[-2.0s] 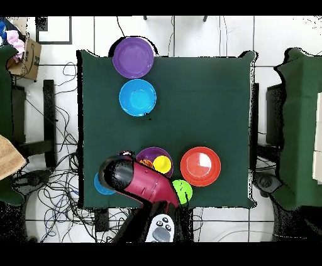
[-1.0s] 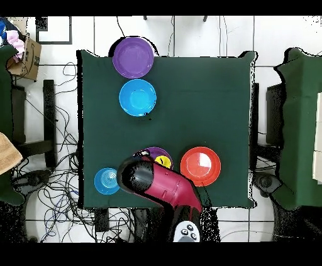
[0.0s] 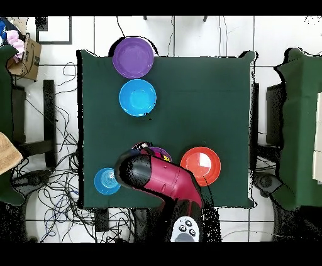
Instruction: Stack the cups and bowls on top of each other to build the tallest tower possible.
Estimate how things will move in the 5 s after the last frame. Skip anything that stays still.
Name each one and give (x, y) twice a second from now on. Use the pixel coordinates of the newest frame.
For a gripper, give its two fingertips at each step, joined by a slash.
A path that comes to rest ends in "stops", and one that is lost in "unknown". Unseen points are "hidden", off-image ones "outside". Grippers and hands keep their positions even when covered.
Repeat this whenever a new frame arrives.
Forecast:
pink cup: hidden (152, 159) (156, 158) (159, 156) (153, 148) (150, 149) stops
yellow cup: (162, 164) (161, 163) hidden hidden hidden hidden hidden hidden (156, 159) stops
gripper: (153, 153)/(153, 153) (154, 151)/(154, 151) (157, 151)/(157, 151) (155, 147)/(161, 156) (155, 147)/(161, 156) (155, 147)/(161, 156) (155, 146)/(161, 155) (168, 144)/(174, 153) (195, 137)/(201, 146) (209, 128)/(215, 137) (200, 133)/(207, 140)

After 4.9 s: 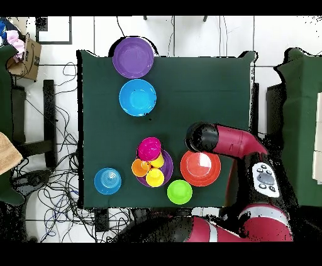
gripper: (202, 131)/(209, 138) (195, 137)/(201, 143) (196, 135)/(202, 142) (199, 131)/(206, 138) (199, 134)/(206, 141) (193, 149)/(200, 156) (194, 155)/(201, 162) (194, 155)/(201, 161) (193, 154)/(200, 161) stops

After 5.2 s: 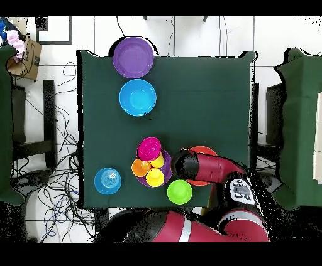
red bowl: (200, 166) (199, 165) (199, 165) (199, 165) (199, 164) (197, 162) (197, 162) (204, 168) (204, 170) stops
gripper: (190, 154)/(197, 160) (189, 153)/(196, 159) (187, 153)/(193, 159) (186, 153)/(193, 160) (184, 153)/(191, 159) (182, 154)/(188, 160) (181, 155)/(188, 161) (185, 152)/(191, 158) (187, 145)/(193, 151) (185, 143)/(192, 150) (184, 148)/(190, 155)

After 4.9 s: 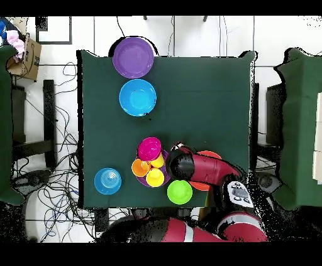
red bowl: (204, 171) (206, 171) (206, 172) (206, 172) (206, 172) (207, 172) (208, 172) (208, 172) (209, 173) (213, 179) (219, 181)
gripper: (184, 146)/(190, 153) (183, 150)/(190, 156) (184, 150)/(191, 156) (187, 151)/(193, 158) (188, 151)/(195, 158) (187, 156)/(194, 163) (188, 162)/(195, 169) (188, 169)/(195, 175) (189, 169)/(196, 176) (197, 171)/(198, 172) (205, 169)/(206, 170)

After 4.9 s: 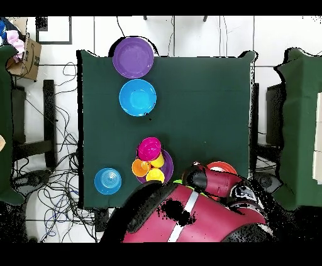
red bowl: (218, 181) (221, 181) (223, 175) (219, 168) (198, 159) (179, 156) (175, 159) (183, 168) (180, 182) (176, 179) (180, 168)
gripper: (205, 169)/(206, 170) (206, 169)/(207, 170) (209, 162)/(209, 162) (209, 153)/(209, 153) (187, 144)/(187, 144) (163, 141)/(163, 141) (159, 142)/(159, 142) (169, 151)/(169, 151) (177, 160)/(177, 160) (173, 158)/(173, 158) (169, 151)/(169, 151)

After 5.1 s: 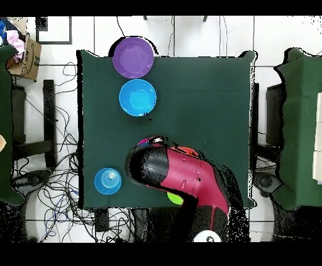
red bowl: (181, 167) (174, 168) (162, 177) (154, 180) (154, 181) (154, 181) (155, 181) (156, 182) (159, 183) (163, 181) (167, 175)
gripper: (168, 149)/(168, 149) (162, 150)/(162, 150) (152, 158)/(152, 158) (145, 163)/(145, 163) (146, 161)/(146, 161) (147, 161)/(147, 161) (148, 161)/(148, 161) (150, 163)/(150, 163) (153, 164)/(153, 164) (154, 162)/(155, 166) (156, 154)/(160, 162)

